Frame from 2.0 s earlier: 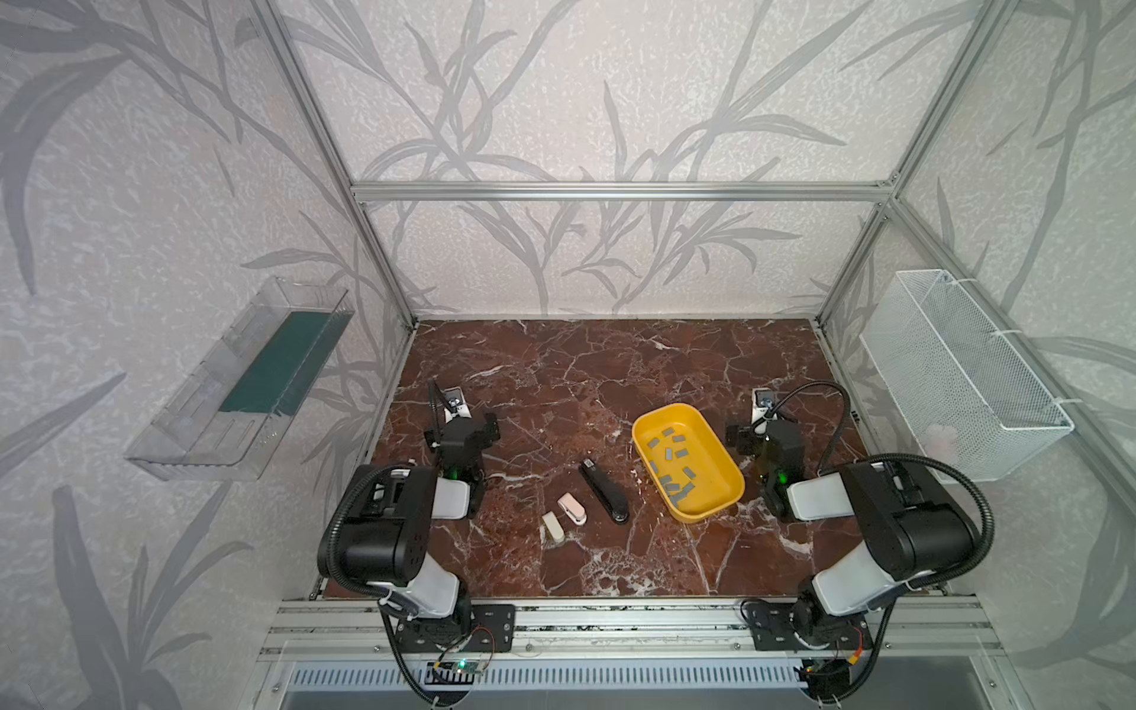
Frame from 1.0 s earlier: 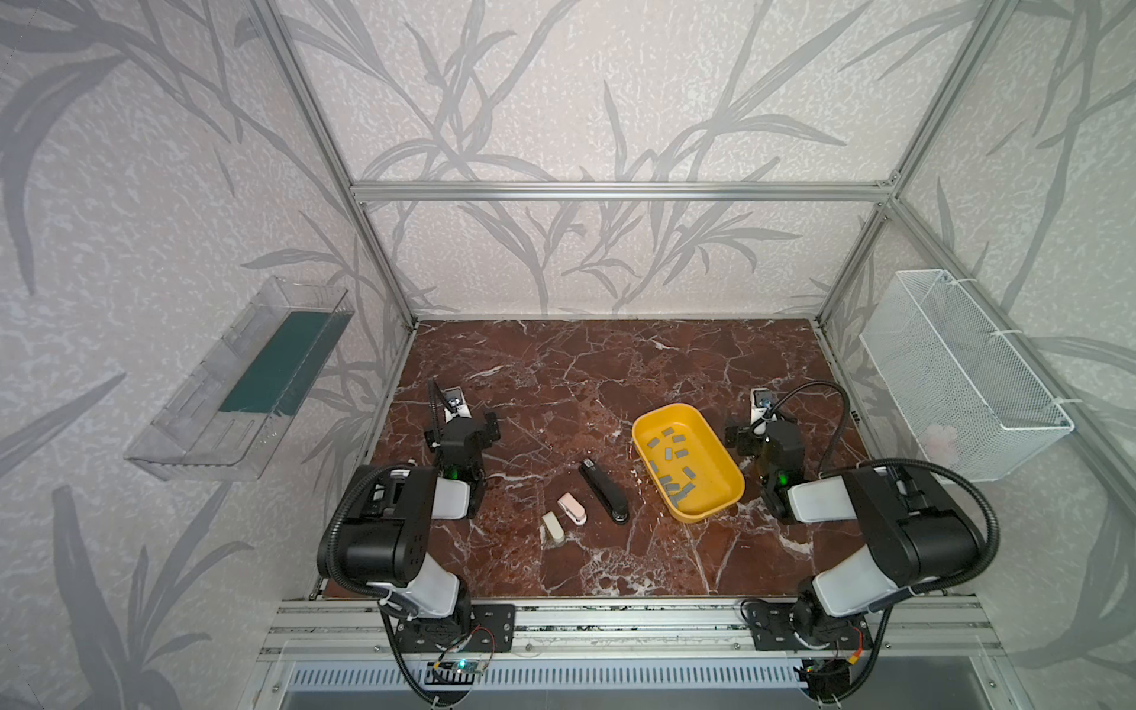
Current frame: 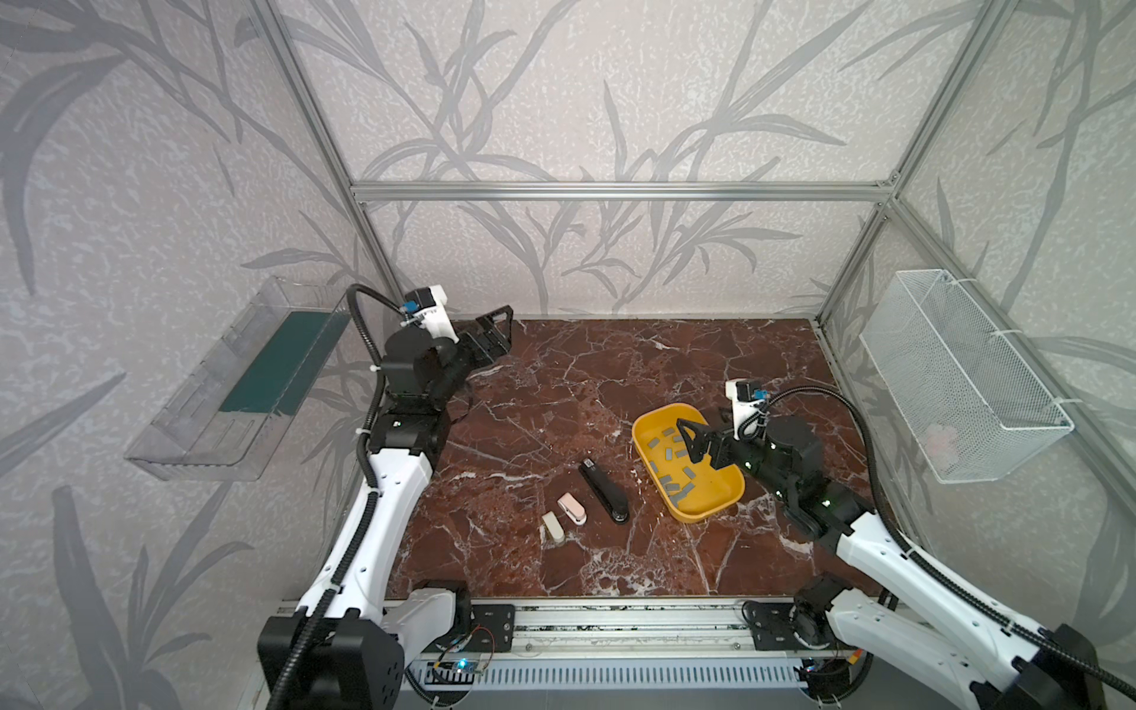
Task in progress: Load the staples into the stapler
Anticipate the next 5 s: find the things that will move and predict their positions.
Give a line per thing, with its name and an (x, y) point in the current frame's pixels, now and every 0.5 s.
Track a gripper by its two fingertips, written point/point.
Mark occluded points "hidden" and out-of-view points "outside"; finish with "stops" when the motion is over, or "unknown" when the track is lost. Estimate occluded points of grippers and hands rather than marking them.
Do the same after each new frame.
black stapler: (603, 490) (603, 490) (603, 490) (603, 490) (603, 490) (603, 490) (603, 490) (596, 493) (582, 459) (582, 435) (591, 446)
robot's left gripper: (474, 321)/(508, 308) (523, 343)/(551, 373) (603, 434)/(595, 471) (623, 485)/(606, 515) (624, 485)/(610, 507) (627, 499)/(613, 517) (625, 503)/(612, 518) (620, 504)/(612, 514) (613, 426)/(611, 440) (621, 409)/(623, 423) (628, 421)/(630, 435)
robot's right gripper: (679, 421)/(718, 410) (727, 439)/(773, 440) (738, 438)/(785, 444) (736, 438)/(782, 444) (734, 440)/(780, 445) (733, 439)/(779, 444) (732, 439)/(778, 444) (731, 440)/(777, 445) (731, 418)/(772, 428) (692, 400)/(728, 408) (663, 420)/(684, 415)

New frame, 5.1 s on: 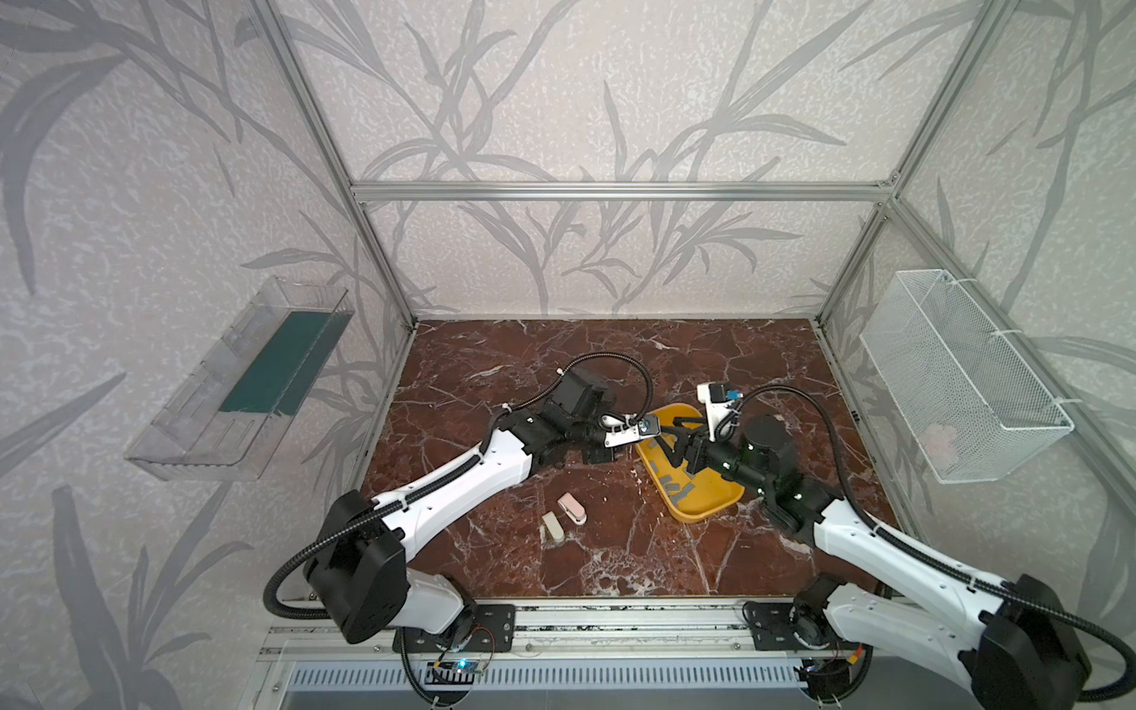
robot's left gripper: (629, 426)/(630, 440) (629, 425)/(630, 439) (635, 431)/(636, 445) (635, 434)/(635, 449) (627, 424)/(628, 438) (626, 427)/(627, 442) (627, 441)/(626, 455) (626, 453)/(625, 468) (621, 455)/(619, 470) (619, 456)/(616, 471) (612, 455)/(610, 470)
robot's right gripper: (651, 430)/(672, 422) (635, 438)/(652, 433) (640, 434)/(653, 431) (640, 433)/(645, 432) (642, 423)/(644, 423) (647, 425)/(660, 426) (668, 417)/(691, 408) (647, 440)/(664, 421) (622, 465)/(632, 444) (612, 473)/(616, 457) (602, 475)/(605, 465)

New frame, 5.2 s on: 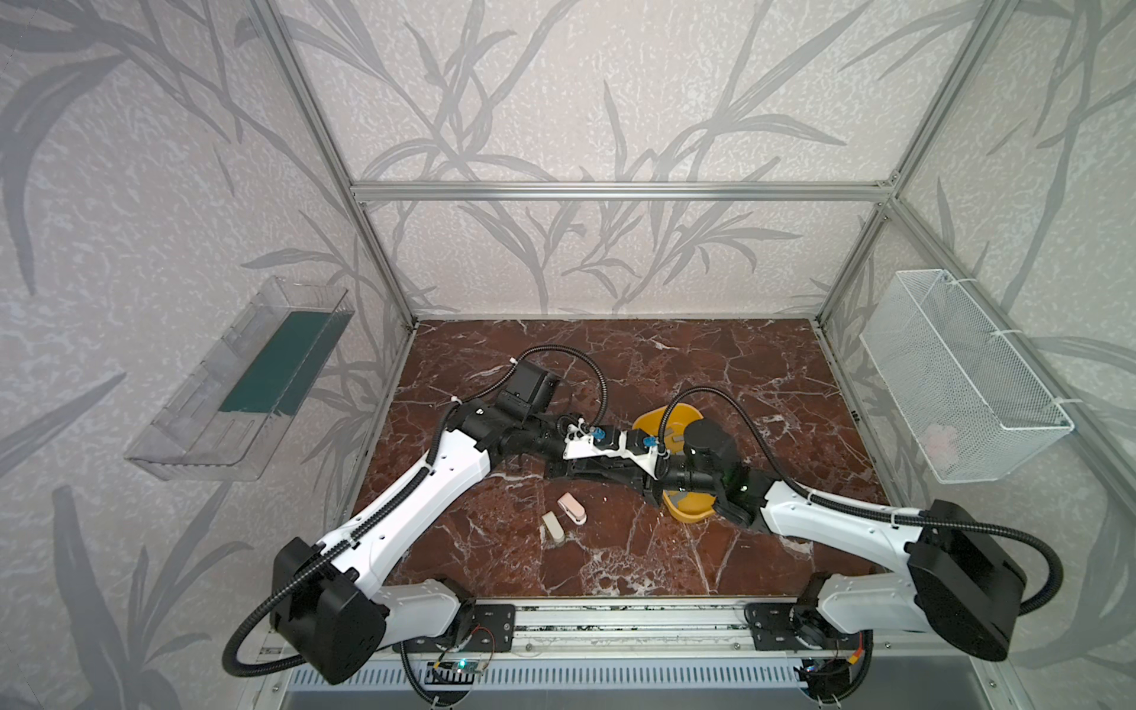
black stapler: (589, 470) (588, 472) (591, 472) (593, 467) (593, 460) (594, 452) (595, 444) (592, 459) (590, 467) (593, 454) (593, 455)
robot's left gripper: (611, 455)/(609, 470) (611, 456)/(609, 472) (604, 448)/(602, 463) (589, 431)/(588, 447) (565, 408)/(566, 423) (545, 389)/(546, 404) (520, 352)/(536, 379) (516, 349)/(533, 375) (537, 366)/(550, 393) (546, 373)/(557, 400) (547, 374)/(559, 402)
robot's right gripper: (602, 476)/(604, 466) (598, 482)/(600, 471) (597, 481)/(599, 472) (601, 475)/(603, 467) (609, 469)/(611, 461) (622, 463)/(625, 455) (634, 466)/(638, 458) (635, 466)/(640, 459) (606, 481)/(612, 475) stops

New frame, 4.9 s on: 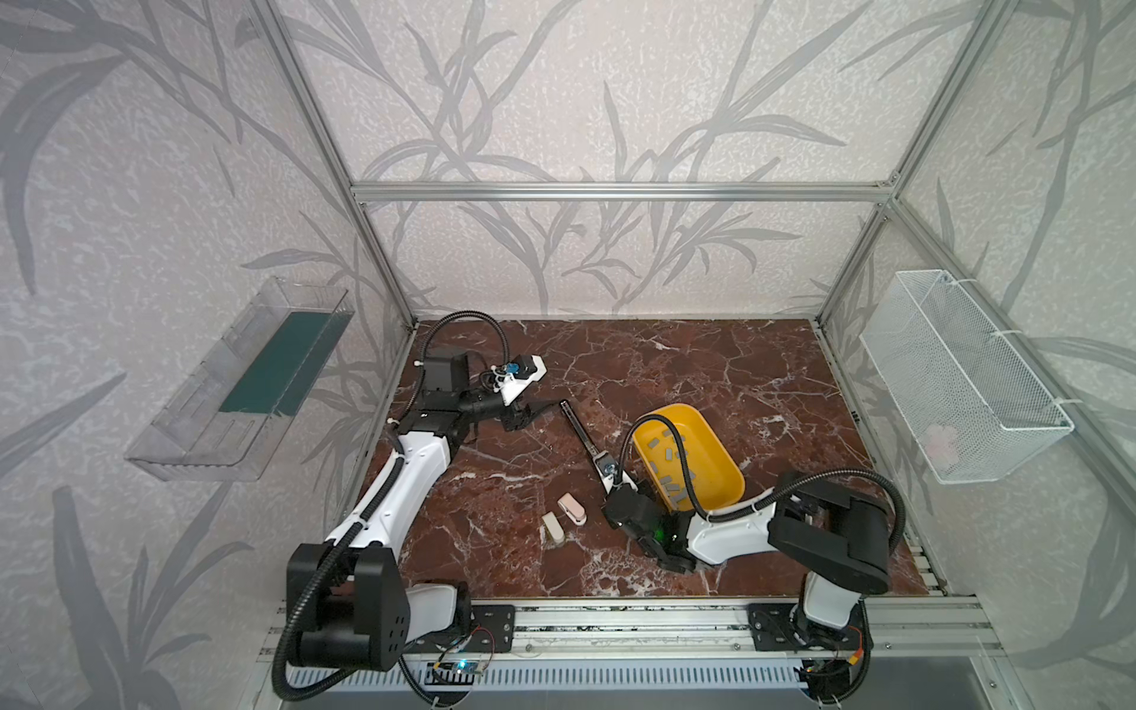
robot's left gripper: (547, 374)/(558, 401) (554, 383)/(563, 412) (578, 435)/(573, 467) (590, 491)/(574, 515) (588, 506)/(572, 523) (585, 511)/(570, 526) (582, 515)/(575, 522) (590, 497)/(583, 506) (594, 447)/(591, 458) (600, 439)/(599, 450) (607, 444)/(606, 455)
robot's right gripper: (603, 478)/(612, 471) (598, 473)/(616, 461) (625, 453)/(653, 438) (629, 450)/(658, 436) (629, 450)/(658, 435) (629, 452)/(658, 437) (629, 452)/(658, 437) (630, 451)/(659, 437) (654, 437)/(682, 429) (633, 452)/(652, 441) (616, 464)/(633, 451)

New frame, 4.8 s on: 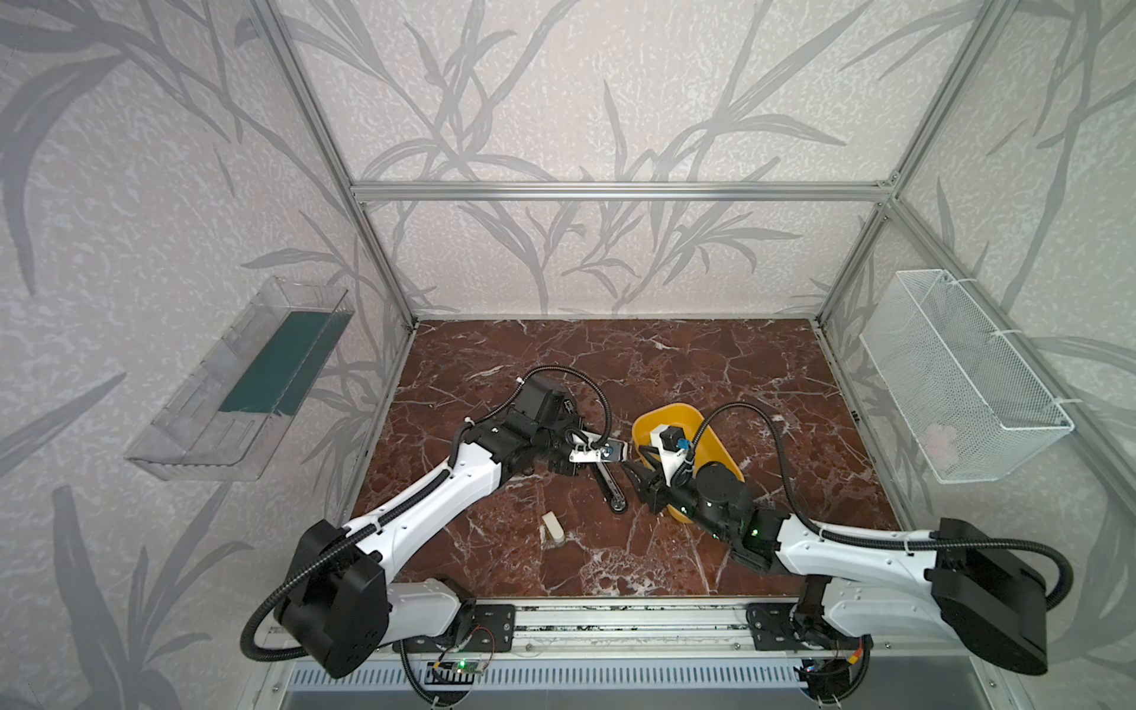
robot's left gripper: (604, 441)/(603, 452) (612, 448)/(610, 459) (614, 452)/(612, 463) (615, 455)/(612, 466) (617, 456)/(613, 467) (620, 470)/(616, 481) (619, 465)/(615, 476) (617, 457)/(615, 469) (614, 454)/(613, 465) (621, 456)/(619, 469) (631, 454)/(630, 467)
robot's right gripper: (621, 462)/(638, 449) (615, 463)/(632, 450) (617, 462)/(634, 450) (617, 464)/(630, 454) (616, 463)/(626, 456) (634, 450)/(644, 447) (638, 445)/(646, 440) (621, 457)/(626, 453) (615, 455)/(620, 451) (613, 458)/(618, 455) (608, 461)/(613, 457)

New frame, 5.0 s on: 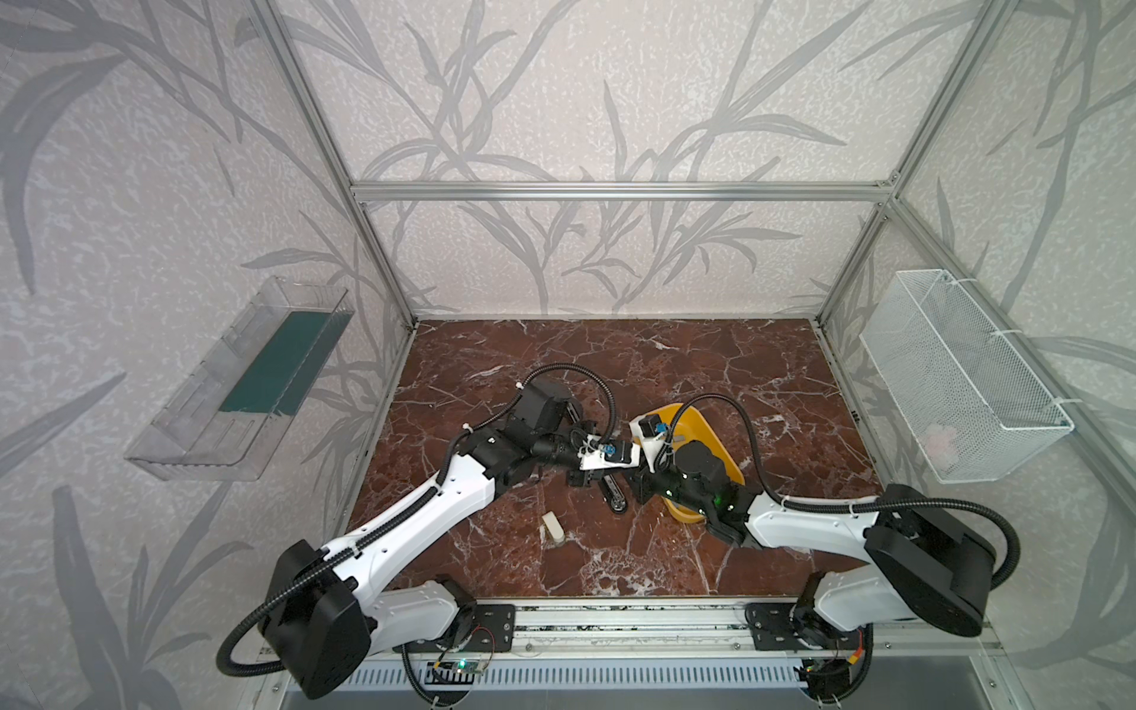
robot's left gripper: (631, 454)/(630, 467) (637, 434)/(638, 446) (632, 427)/(634, 439) (635, 440)/(636, 453) (618, 450)/(617, 463) (620, 460)/(617, 473) (625, 468)/(621, 481) (627, 471)/(623, 484) (627, 473)/(624, 486) (627, 471)/(623, 484) (613, 434)/(613, 465)
robot's right gripper: (608, 461)/(613, 457) (633, 447)/(648, 436) (635, 451)/(659, 431) (618, 476)/(639, 443) (605, 491)/(622, 453) (601, 497)/(615, 459) (599, 489)/(613, 455) (598, 490)/(610, 458) (598, 490)/(610, 458) (600, 485)/(606, 467) (603, 473)/(610, 461)

